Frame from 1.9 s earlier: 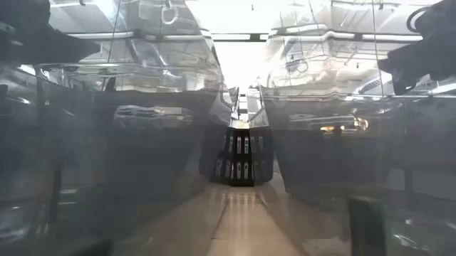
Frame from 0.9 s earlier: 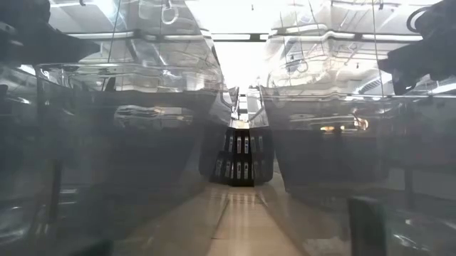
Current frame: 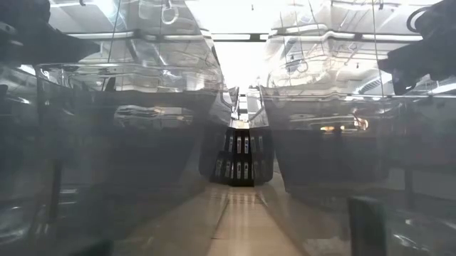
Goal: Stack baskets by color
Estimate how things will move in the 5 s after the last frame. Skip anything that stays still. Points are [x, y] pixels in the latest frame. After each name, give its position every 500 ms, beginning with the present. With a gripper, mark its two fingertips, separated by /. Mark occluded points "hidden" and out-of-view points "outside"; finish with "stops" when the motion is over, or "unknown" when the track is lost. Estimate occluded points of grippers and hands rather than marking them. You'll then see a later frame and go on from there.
robot's left gripper: [104, 46]/[102, 45] [104, 46]/[102, 45] [103, 46]/[102, 45] [103, 43]/[102, 41] [68, 19]/[66, 17] [60, 11]/[58, 9] [78, 35]/[70, 27] [126, 24]/[112, 6] [156, 59]/[151, 47] [165, 53]/[159, 38] [163, 79]/[157, 70]

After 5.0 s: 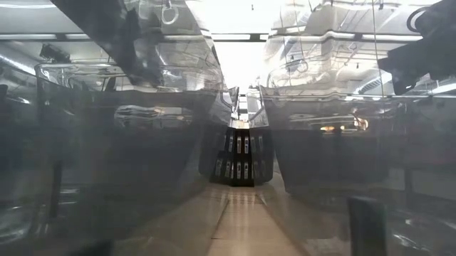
clear plastic basket: [153, 132] [159, 131] [164, 130] [168, 127] [166, 114] [164, 90] [171, 74] [179, 83] [188, 91] [194, 103] [199, 117]
robot's left gripper: [163, 79]/[157, 70] [176, 91]/[172, 85] [178, 112]/[175, 108] [172, 125]/[170, 123] [163, 102]/[162, 102] [168, 39]/[168, 39] outside [198, 24]/[198, 23] [175, 66]/[174, 66] [163, 81]/[163, 81] [161, 95]/[160, 95]

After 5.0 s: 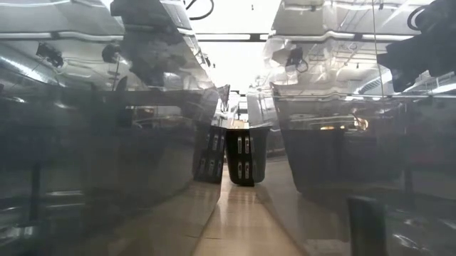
clear plastic basket: [199, 117] [202, 125] [204, 132] stops
black slotted basket: [272, 156] [272, 156] [272, 156] [272, 156] [272, 156] [272, 156] [272, 156] [272, 156] [268, 154] [262, 150] [254, 146]
robot's left gripper: [161, 95]/[160, 95] [162, 93]/[160, 92] [168, 91]/[160, 89] [191, 75]/[188, 64] [213, 102]/[213, 96] [251, 116]/[254, 113] [267, 138]/[271, 137] [262, 153]/[263, 154] [256, 120]/[256, 120] [250, 103]/[250, 103] [250, 103]/[250, 103]

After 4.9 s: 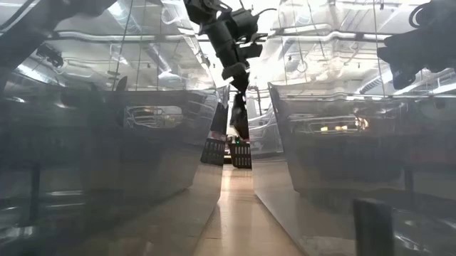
black slotted basket: [256, 146] [245, 144] [234, 143] [227, 147] [225, 154] stops
gray translucent basket: [100, 132] [100, 132] [100, 132] [100, 132] [100, 132] [100, 132] [100, 132] [100, 132] [100, 132] [95, 126] [86, 111]
robot's left gripper: [252, 101]/[251, 101] [250, 112]/[250, 112] [235, 121]/[235, 120] [238, 124]/[236, 122] [247, 104]/[243, 99] [241, 75]/[235, 64] [214, 57]/[210, 42] [184, 82]/[180, 71] [160, 129]/[150, 126] [137, 145]/[134, 145] [142, 110]/[141, 110]

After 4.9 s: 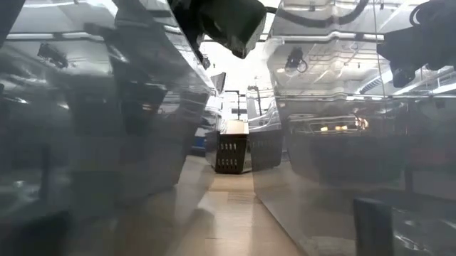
gray translucent basket: [91, 121] [67, 71] [42, 21] [25, 17] [12, 42] [0, 68] [11, 117] [45, 113] [50, 114] stops
robot's left gripper: [138, 127]/[138, 127] [161, 31]/[161, 30] outside outside outside outside [12, 118]/[12, 118] [67, 111]/[59, 110] [74, 93]/[66, 89] [90, 91]/[86, 92] [97, 93]/[96, 95]

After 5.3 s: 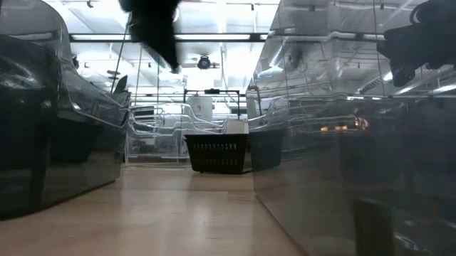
gray translucent basket: [48, 114] [48, 114] [48, 114] [48, 114] [48, 114] [48, 114] [48, 114] [48, 114] [48, 114] [47, 114] [39, 117]
gray translucent basket: [367, 132] [367, 132] [367, 132] [363, 118] [357, 96] [351, 73] [269, 26] [162, 0] [84, 11] [52, 38] [46, 89]
robot's left gripper: [182, 69]/[186, 63] [294, 38]/[305, 22] [323, 65]/[341, 52] [320, 108]/[353, 93] [302, 139]/[319, 135] [290, 130]/[291, 130] [216, 30]/[216, 30] outside [70, 12]/[70, 11] [44, 32]/[44, 31] [36, 63]/[29, 60]
robot's right gripper: [381, 37]/[371, 47] [380, 34]/[370, 44] [380, 33]/[370, 43] [380, 31]/[370, 42] [380, 27]/[370, 38] stops

